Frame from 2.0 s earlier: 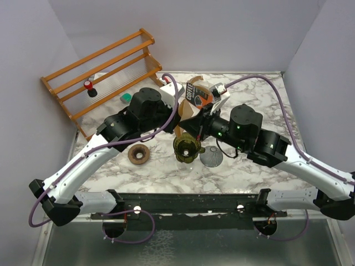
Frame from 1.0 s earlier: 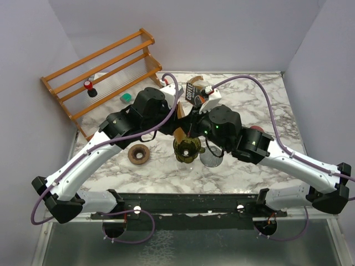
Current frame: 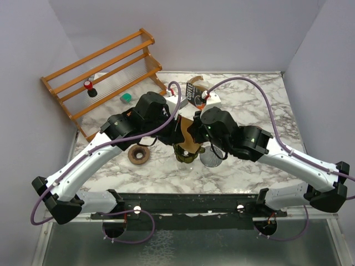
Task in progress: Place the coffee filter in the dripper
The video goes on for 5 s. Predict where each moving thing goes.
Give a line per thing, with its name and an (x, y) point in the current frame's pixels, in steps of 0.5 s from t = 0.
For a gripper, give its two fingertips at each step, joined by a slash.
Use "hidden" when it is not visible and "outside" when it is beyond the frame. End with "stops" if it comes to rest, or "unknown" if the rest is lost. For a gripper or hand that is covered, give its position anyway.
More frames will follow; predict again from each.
brown paper coffee filter: (189, 135) (190, 139) (191, 143) (191, 144) (192, 145) (188, 144) stops
robot's left gripper: (185, 140)/(185, 140) (187, 142)/(187, 142) (185, 149)/(185, 149) (182, 149)/(188, 152) (167, 135)/(176, 140) (153, 127)/(163, 132) (151, 125)/(163, 131) (152, 126)/(163, 132) (153, 126)/(164, 131) (149, 129)/(161, 134) (147, 129)/(159, 133)
robot's right gripper: (189, 128)/(189, 128) (187, 133)/(187, 133) (190, 139)/(190, 139) (190, 141)/(190, 141) (188, 141)/(188, 141) (184, 145)/(189, 142) (180, 146)/(192, 140) (182, 145)/(191, 141) (185, 142)/(185, 142) (183, 147)/(183, 147) (184, 149)/(184, 149)

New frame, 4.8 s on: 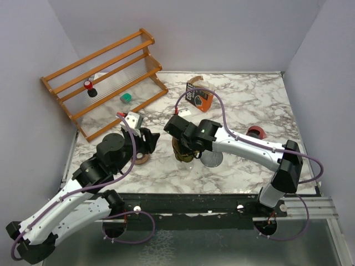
robot's left gripper: (148, 129)/(159, 133) (147, 129)/(158, 133) (147, 129)/(158, 134) (147, 129)/(158, 134) (147, 129)/(158, 134) (147, 129)/(158, 134) (147, 129)/(158, 134) (147, 130)/(158, 134) (147, 130)/(158, 134) (146, 130)/(159, 135) (140, 129)/(160, 135)
robot's right gripper: (184, 149)/(184, 149) (184, 149)/(184, 149) (185, 145)/(186, 144) (183, 143)/(187, 142) (181, 143)/(188, 141) (180, 143)/(189, 140) (182, 146)/(190, 143) (185, 146)/(188, 145) (185, 142)/(185, 142) (190, 132)/(190, 132) (220, 140)/(220, 140)

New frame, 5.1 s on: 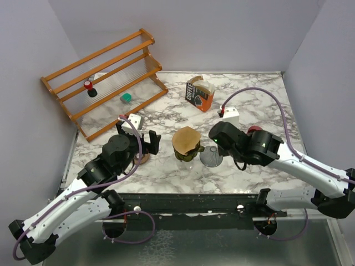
brown paper coffee filter: (186, 140) (186, 140) (186, 140) (184, 138) (177, 129) (168, 113) (160, 99) (158, 95) stops
olive green dripper: (187, 149) (187, 149) (187, 149) (186, 148) (178, 139) (169, 124) (163, 110) (160, 106) stops
robot's left gripper: (139, 128)/(160, 135) (134, 125)/(156, 130) (134, 125)/(155, 129) (134, 125)/(155, 129) (133, 125)/(154, 129) (131, 124)/(152, 128) (130, 124)/(151, 128) (129, 124)/(150, 128) (128, 124)/(150, 128) (131, 124)/(152, 129) (131, 124)/(152, 129)
robot's right gripper: (221, 144)/(221, 144) (210, 166)/(210, 166) (195, 169)/(195, 169) (189, 162)/(189, 162) (181, 156)/(181, 156) (173, 140)/(173, 140) (162, 125)/(162, 125) (168, 129)/(168, 129) (197, 123)/(202, 123) (227, 123)/(238, 123) (241, 128)/(253, 128)

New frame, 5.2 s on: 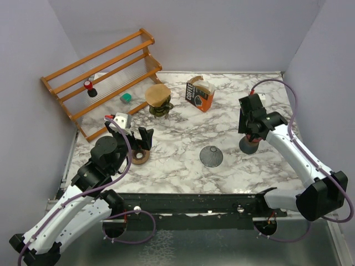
grey carafe with red rim: (252, 139) (252, 139) (251, 140) (247, 134) (225, 119) (202, 126) (193, 149) (193, 158) stops
robot's right gripper: (244, 129)/(255, 130) (244, 133)/(252, 134) (247, 132)/(248, 132) (244, 126)/(245, 126) (232, 109)/(232, 109) (194, 122)/(194, 122) (187, 151)/(187, 151) (188, 157)/(188, 157) (185, 158)/(185, 158) (185, 160)/(186, 159) (184, 158)/(189, 152)

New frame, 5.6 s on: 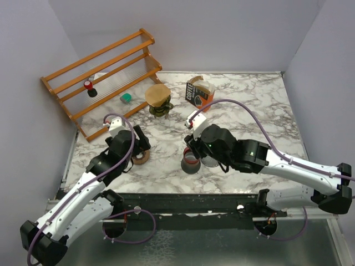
wooden ring holder: (139, 154) (139, 154) (139, 154) (139, 154) (139, 154) (139, 154) (143, 151) (157, 147) (178, 146) (190, 150) (192, 153)
robot's left gripper: (129, 145)/(147, 138) (123, 160)/(139, 149) (122, 161)/(137, 151) (126, 159)/(135, 153) (127, 159)/(134, 155) (130, 158)/(134, 155) (132, 154)/(136, 152) (142, 145)/(146, 144) (167, 139)/(172, 140) (182, 146)/(186, 148) (184, 147)/(188, 149)
robot's right gripper: (188, 144)/(195, 137) (192, 148)/(198, 140) (192, 150)/(199, 143) (192, 149)/(198, 143) (191, 149)/(197, 143) (191, 149)/(197, 143) (191, 149)/(197, 143) (198, 140)/(205, 134) (217, 133)/(228, 129) (225, 136)/(237, 135) (226, 138)/(238, 137)

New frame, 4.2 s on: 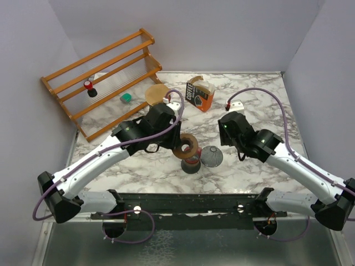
wooden ring holder: (185, 146) (192, 152) stops
clear ribbed glass dripper cone: (211, 156) (211, 156) (211, 156) (211, 156) (211, 156) (211, 156) (211, 156) (211, 156) (212, 156) (215, 152) (219, 131)
robot's left gripper: (175, 141)/(180, 143) (183, 145)/(187, 148) (184, 146)/(188, 149) (184, 147)/(188, 150) (180, 144)/(192, 151) (175, 132)/(193, 143) (167, 129)/(185, 141) (165, 129)/(184, 141) (165, 129)/(184, 140) (165, 129)/(184, 140) (170, 125)/(189, 135)
robot's right gripper: (223, 135)/(234, 133) (225, 138)/(238, 137) (226, 139)/(238, 137) (225, 139)/(238, 138) (223, 140)/(236, 139) (217, 144)/(226, 143) (216, 144)/(221, 144) (215, 148)/(219, 148) (215, 148)/(215, 148) (220, 145)/(220, 145) (227, 125)/(227, 125)

